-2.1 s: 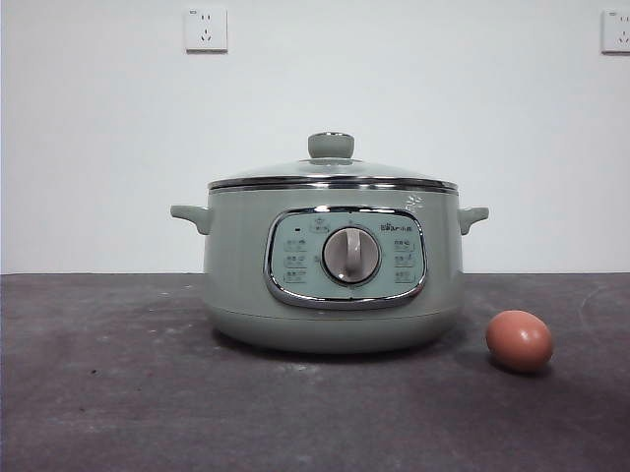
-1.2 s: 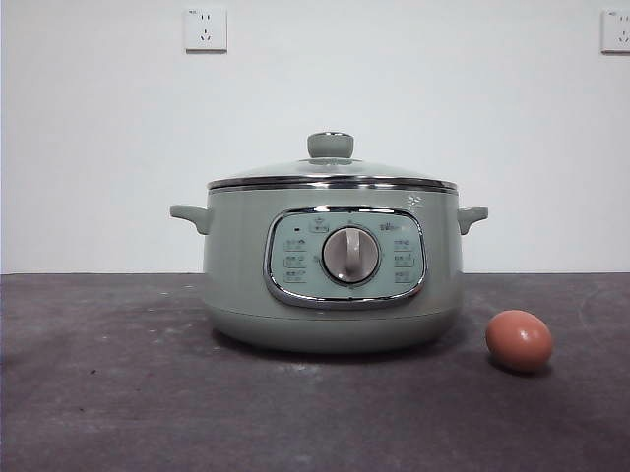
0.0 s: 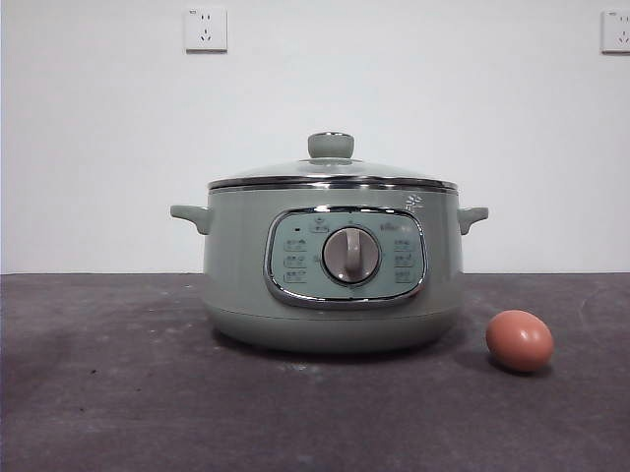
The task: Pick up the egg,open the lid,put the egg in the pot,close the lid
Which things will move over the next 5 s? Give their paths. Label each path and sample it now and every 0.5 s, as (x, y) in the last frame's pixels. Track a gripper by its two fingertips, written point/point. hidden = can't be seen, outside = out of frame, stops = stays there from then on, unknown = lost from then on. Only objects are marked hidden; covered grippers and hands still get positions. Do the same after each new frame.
brown egg: (519, 341) (519, 341) (519, 341) (519, 341) (519, 341) (524, 342) (557, 296) (597, 50) (621, 5) (619, 3) (617, 1)
left gripper: outside outside outside outside outside outside outside outside (254, 73)/(318, 35) (291, 145)/(356, 127) (299, 160)/(357, 148)
right gripper: outside outside (561, 87)/(620, 113) (478, 267)/(576, 290) (472, 329)/(559, 338) (488, 339)/(549, 332) (517, 293)/(580, 284) (559, 39)/(621, 34) outside outside outside

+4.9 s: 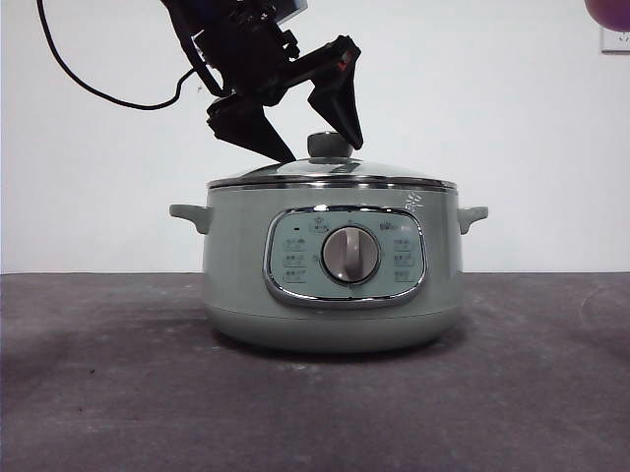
brown egg: (617, 1) (617, 1) (611, 3) (468, 49) (352, 138) hidden hidden hidden hidden hidden hidden
glass pot lid with knob: (332, 169) (331, 168) (315, 126) hidden hidden hidden hidden hidden (246, 28) (287, 95) (317, 152)
left gripper: (294, 161)/(359, 147) (309, 156)/(351, 149) (290, 98)/(335, 94) outside outside outside outside outside outside outside (297, 125)/(341, 124)
right gripper: outside outside outside outside (330, 125)/(370, 135) (299, 218)/(335, 222) (298, 242)/(348, 247) (353, 114)/(412, 119) outside outside outside

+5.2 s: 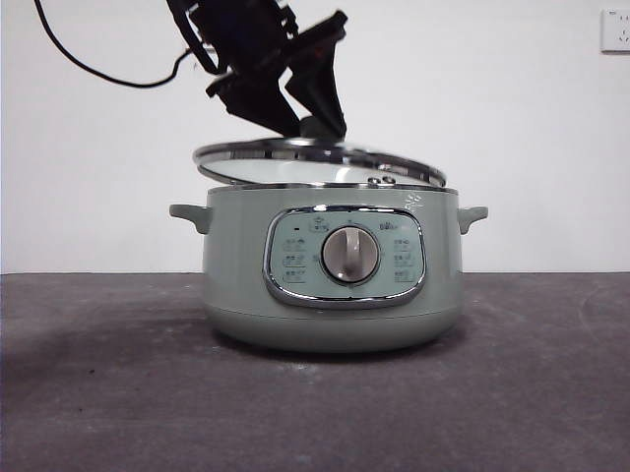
glass pot lid with knob: (320, 161) (328, 160) (335, 169) stops
left gripper: (300, 137)/(344, 137) (307, 137)/(351, 135) (313, 157)/(355, 150) (312, 157)/(354, 150) (294, 142)/(359, 122) outside outside outside outside outside outside

